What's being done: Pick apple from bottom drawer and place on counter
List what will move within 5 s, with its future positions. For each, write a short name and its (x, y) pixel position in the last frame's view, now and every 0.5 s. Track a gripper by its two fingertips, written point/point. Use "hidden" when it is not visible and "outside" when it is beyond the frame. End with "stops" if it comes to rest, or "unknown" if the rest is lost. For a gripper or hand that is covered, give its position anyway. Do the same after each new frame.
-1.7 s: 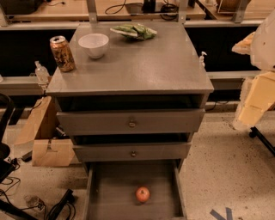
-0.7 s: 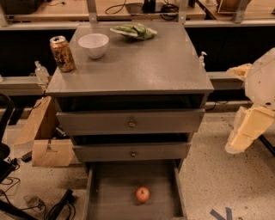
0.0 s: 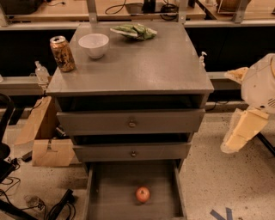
robot gripper: (225, 75)/(226, 150) (207, 97)/(205, 159) (200, 108)/(197, 164) (199, 114)/(194, 166) (197, 119)/(192, 168) (185, 143)/(179, 190) (176, 155)/(171, 201) (170, 160)/(166, 204) (163, 162)/(160, 203) (156, 166)/(153, 203) (150, 170)/(147, 205)

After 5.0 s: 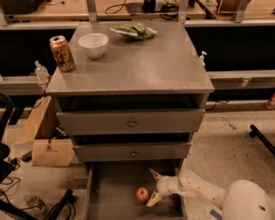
red apple: (143, 194) (143, 194) (142, 195) (141, 196) (137, 197) (147, 186) (158, 176) (170, 163) (187, 147) (198, 134) (199, 126)
robot gripper: (150, 170)/(147, 205) (147, 174)/(145, 209) (143, 181)/(143, 207) (139, 186)/(139, 204) (135, 186)/(136, 205) (146, 175)/(148, 194) (157, 164)/(160, 182) (170, 151)/(173, 169) (187, 134)/(188, 153) (199, 121)/(199, 140) (199, 113)/(200, 131)

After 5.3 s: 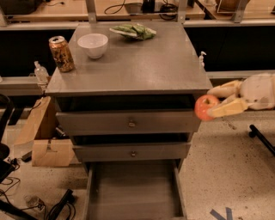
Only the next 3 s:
red apple: (207, 108) (210, 69) (200, 40) (183, 47) (171, 65) (168, 65) (168, 65)
robot gripper: (208, 92)/(209, 113) (211, 52)/(211, 72) (201, 23)/(200, 40) (185, 32)/(183, 47) (173, 52)/(170, 63) (171, 54)/(168, 66) (171, 54)/(168, 66)

